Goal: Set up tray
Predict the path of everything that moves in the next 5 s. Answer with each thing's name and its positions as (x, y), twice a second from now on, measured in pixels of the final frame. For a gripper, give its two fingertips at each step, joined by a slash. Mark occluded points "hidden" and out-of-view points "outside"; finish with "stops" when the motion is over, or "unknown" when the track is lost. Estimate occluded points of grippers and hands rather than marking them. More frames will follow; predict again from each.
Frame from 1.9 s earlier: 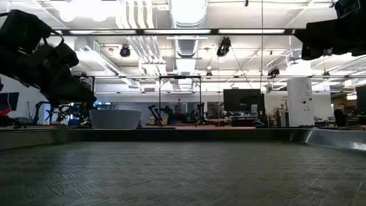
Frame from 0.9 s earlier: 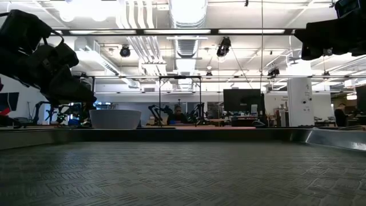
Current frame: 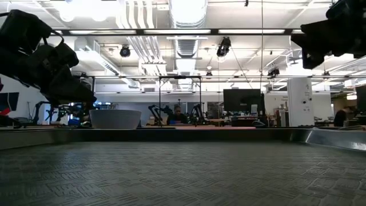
robot's left gripper: (90, 106)/(90, 103) (90, 106)/(90, 103) (90, 106)/(90, 103) (96, 93)/(99, 87) (100, 84)/(102, 78) (78, 14)/(77, 4) outside (36, 7)/outside (23, 27)/(19, 20) outside outside
robot's right gripper: (298, 30)/(291, 38) (282, 45)/(281, 55) (277, 47)/(277, 57) (274, 58)/(275, 68) (274, 61)/(275, 71) (274, 61)/(275, 71) (274, 61)/(275, 71) (274, 62)/(275, 71) (274, 63)/(276, 72) (274, 67)/(276, 76) (273, 75)/(276, 84)

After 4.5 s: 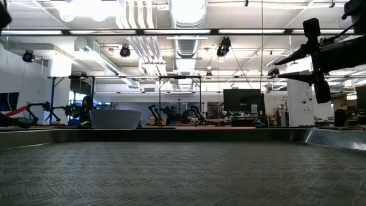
pink mug: hidden hidden hidden hidden hidden hidden (2, 47) (61, 73) (71, 102) (65, 110) (58, 111)
robot's left gripper: outside outside outside outside outside outside outside (56, 72)/(56, 72) (68, 95)/(68, 95) (58, 95)/(59, 94) (42, 87)/(44, 85)
robot's right gripper: (274, 67)/(276, 76) (273, 75)/(276, 84) (273, 76)/(276, 85) (273, 76)/(276, 85) (273, 76)/(276, 85) (273, 77)/(276, 85) (273, 77)/(276, 85) (273, 77)/(276, 86) (273, 77)/(276, 86) (273, 79)/(277, 87) (274, 80)/(277, 88)

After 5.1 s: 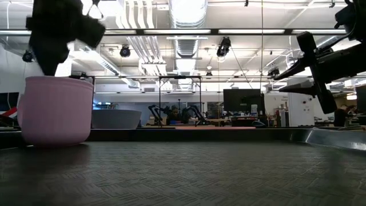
red plate: (216, 129) (216, 129) (216, 129) (216, 129) (216, 129) (216, 129) (212, 129) (208, 128) (202, 109) (200, 74) (217, 103)
robot's left gripper: (47, 76)/(48, 72) (83, 33)/(84, 27) (84, 29)/(86, 23) (89, 25)/(91, 19) (88, 28)/(90, 22) (86, 32)/(88, 26) (86, 32)/(88, 26) (89, 34)/(91, 28) (86, 33)/(87, 27) (71, 29)/(71, 22) (73, 21)/(73, 13)
robot's right gripper: (274, 81)/(278, 90) (272, 73)/(275, 82) (264, 67)/(267, 77) (269, 105)/(278, 111) (248, 118)/(256, 124) (241, 126)/(257, 136) (238, 132)/(248, 140) (246, 137)/(246, 137) (237, 102)/(237, 102) (247, 70)/(247, 70) (276, 102)/(276, 102)

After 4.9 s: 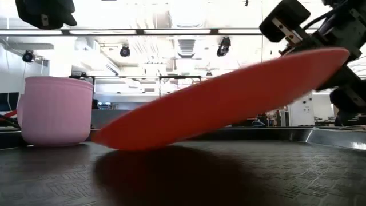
red plate: (221, 100) (203, 119) (186, 139) (175, 151) stops
grey-blue bowl: (115, 121) (115, 121) (115, 121) (115, 121) (115, 121) (115, 121) (115, 121) (115, 121) (115, 122) (120, 113) (140, 69)
robot's left gripper: (73, 20)/(73, 12) (75, 17)/(76, 9) (80, 19)/(81, 10) (86, 14)/(88, 6) (104, 16)/(105, 10) (115, 48)/(117, 44) (111, 83)/(109, 84) (115, 93)/(114, 96) (121, 111)/(120, 115) (124, 116)/(124, 117) (136, 74)/(136, 74)
robot's right gripper: (282, 101)/(282, 101) (271, 139)/(271, 139) (261, 100)/(272, 108) (239, 86)/(250, 94) (225, 68)/(232, 77) (236, 63)/(243, 70) (242, 68)/(249, 73) (251, 84)/(258, 87) (250, 84)/(257, 87) (252, 86)/(258, 88) (257, 84)/(263, 86)

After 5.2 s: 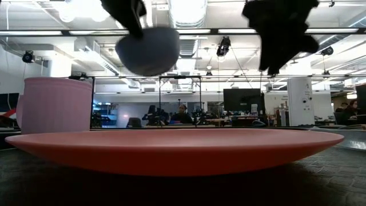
red plate: (175, 151) (175, 151) (175, 151) (175, 151) (175, 151) (175, 151) (175, 151) (175, 151) (164, 151) (134, 151) (117, 151)
grey-blue bowl: (148, 51) (167, 28) (191, 46) (183, 86) (181, 94) (181, 94) (181, 94) (181, 94) (175, 94) (156, 94) (140, 94)
robot's left gripper: (142, 40)/(142, 40) (147, 2)/(147, 2) (166, 18)/(166, 18) (179, 38)/(179, 35) (191, 6)/outside outside outside outside outside outside outside
robot's right gripper: (263, 71)/(269, 74) (303, 41)/(309, 44) (321, 42)/(322, 45) (346, 70)/(347, 71) (339, 83)/(343, 84) (316, 103)/(321, 100) (322, 97)/(326, 100) outside/(355, 119) (338, 150)/(326, 149) (286, 132)/(275, 132) (349, 133)/(339, 131)

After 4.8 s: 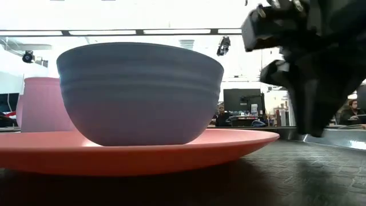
light blue cloth napkin: hidden hidden hidden hidden hidden (346, 118) (311, 98) (328, 127) (335, 131) (330, 149) (328, 153)
robot's right gripper: (314, 134)/(305, 134) outside/(361, 103) outside outside outside (336, 107)/(336, 107) (286, 62)/(286, 62) (347, 107)/(347, 107) outside outside (358, 117)/(328, 124)

